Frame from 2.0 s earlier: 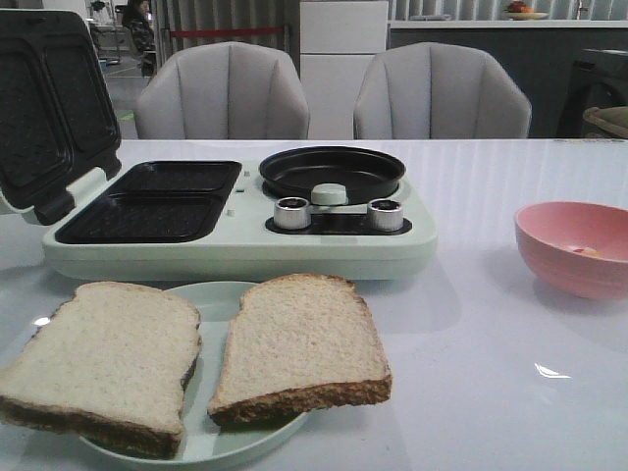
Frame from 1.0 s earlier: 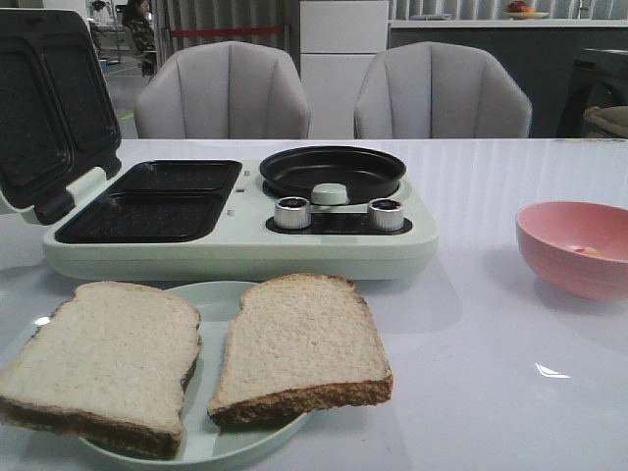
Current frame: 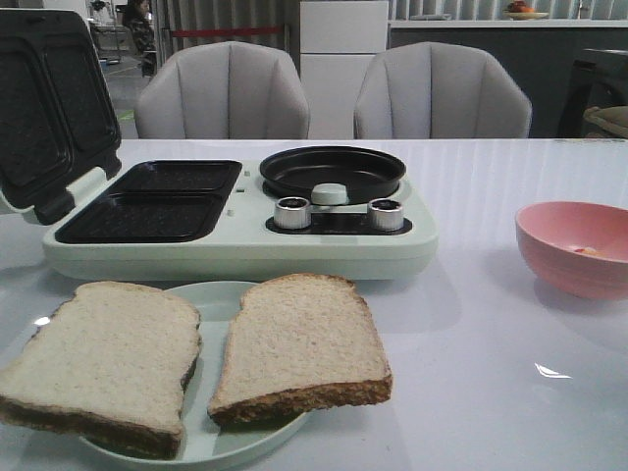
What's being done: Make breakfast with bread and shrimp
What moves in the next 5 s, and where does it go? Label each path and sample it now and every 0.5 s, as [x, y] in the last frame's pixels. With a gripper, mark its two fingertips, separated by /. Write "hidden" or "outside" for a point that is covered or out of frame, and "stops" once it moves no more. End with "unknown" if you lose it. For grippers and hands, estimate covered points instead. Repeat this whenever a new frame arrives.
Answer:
bread slice: [102, 366] [102, 366] [102, 366] [102, 366] [102, 366] [102, 366] [102, 366] [102, 366] [117, 321] [127, 226] [137, 130]
robot's left gripper: outside outside outside outside outside outside [14, 362]/outside [27, 353]/outside [26, 383]/[14, 426] [14, 269]/[11, 301] [3, 67]/[7, 100]

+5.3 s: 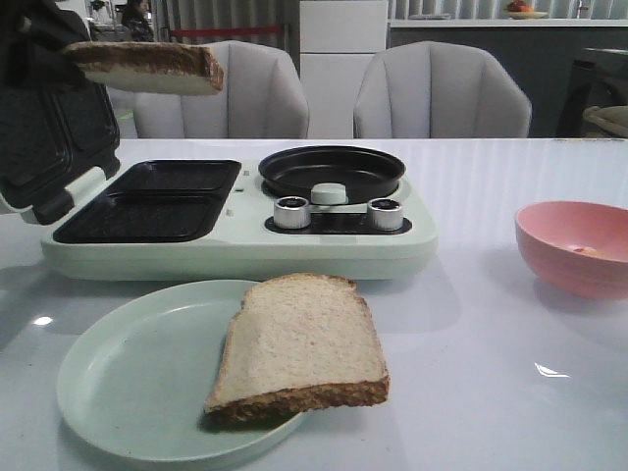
bread slice: [144, 68] [177, 107] [185, 130] [185, 148] [184, 160] [182, 163] stops
robot's left gripper: [69, 63]/[74, 89] [130, 104]/[133, 122] [151, 134]/[154, 150] [146, 161]/[148, 175] [139, 153]/[143, 184] [134, 126]/[146, 170] [131, 9]/[154, 63] [101, 28]/[139, 67] outside/[35, 56] outside outside

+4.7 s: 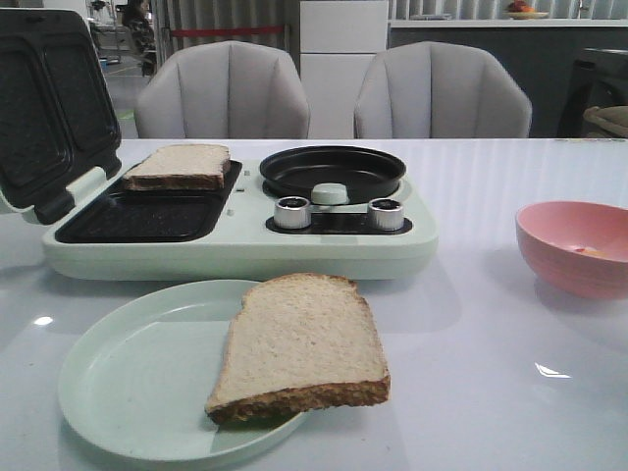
bread slice: [300, 348] [300, 348] [300, 348] [300, 348] [300, 348] [300, 349] [304, 329] [284, 252] [213, 138] [156, 101] [128, 150]
robot's right gripper: outside outside [491, 229]/[533, 264] [382, 314]/[427, 344] [336, 326]/[377, 358] [336, 334]/[358, 351] [335, 308]/[356, 325] [329, 190]/[349, 211] [260, 52]/[280, 76] [186, 69]/[203, 89] [153, 129]/[169, 146]

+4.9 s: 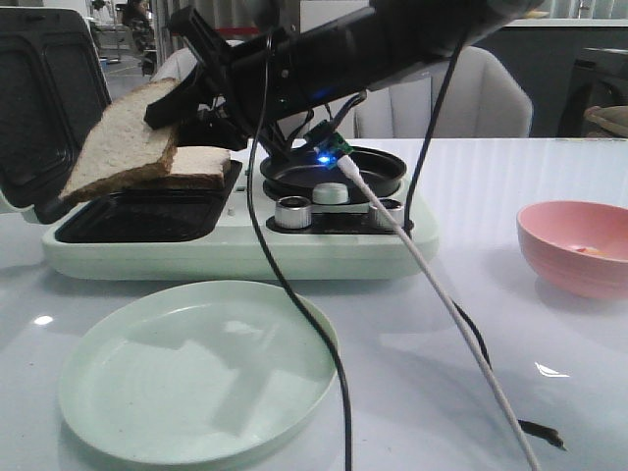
bread slice: [126, 142] [135, 178] [144, 190] [147, 198] stops
robot's right gripper: [151, 116]/[167, 133] [158, 154]/[176, 171] [154, 151]/[192, 181] [186, 94]/[231, 118] outside outside outside outside stops

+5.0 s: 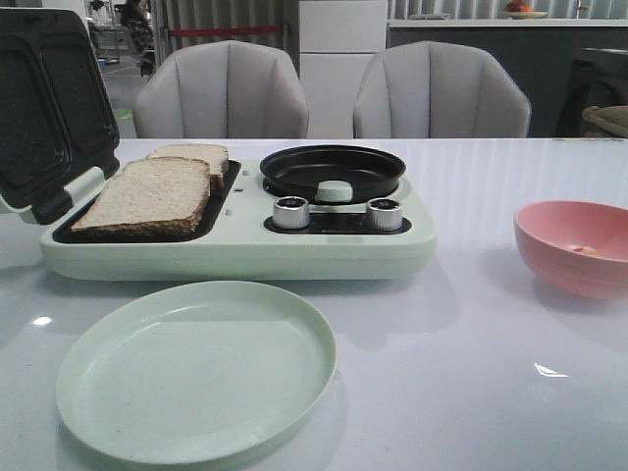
sandwich maker lid: [47, 112] [47, 112] [72, 112] [120, 145] [145, 171] stops
robot's left gripper: outside outside outside [76, 71]/[86, 68] [164, 69]/[173, 67] [249, 11]/[260, 9] [262, 53]/[274, 52] [52, 24]/[57, 24] [46, 14]/[50, 14] stops

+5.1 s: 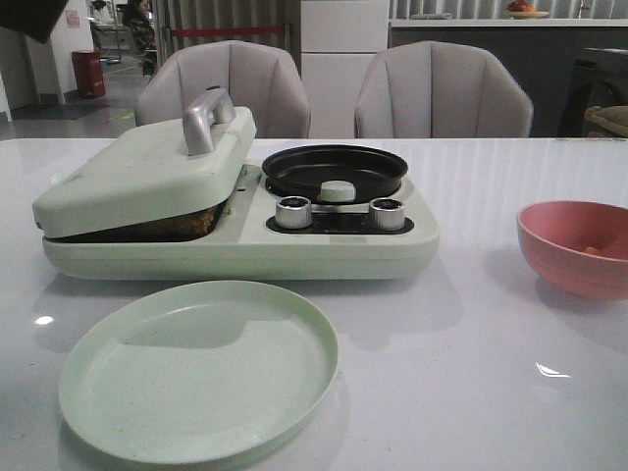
pink bowl: [583, 249] [583, 249] [580, 245] [537, 114] [423, 50] [382, 50] [349, 49] [346, 32] [354, 19] [374, 28] [393, 37]
shrimp: [588, 255] [588, 255] [586, 251] [523, 127] [411, 77] [380, 84] [355, 90] [351, 79] [352, 72] [327, 112] [303, 152]
robot's right gripper: outside outside outside [579, 93]/[597, 92] [457, 17]/[473, 12] [392, 4]/outside outside outside outside outside outside

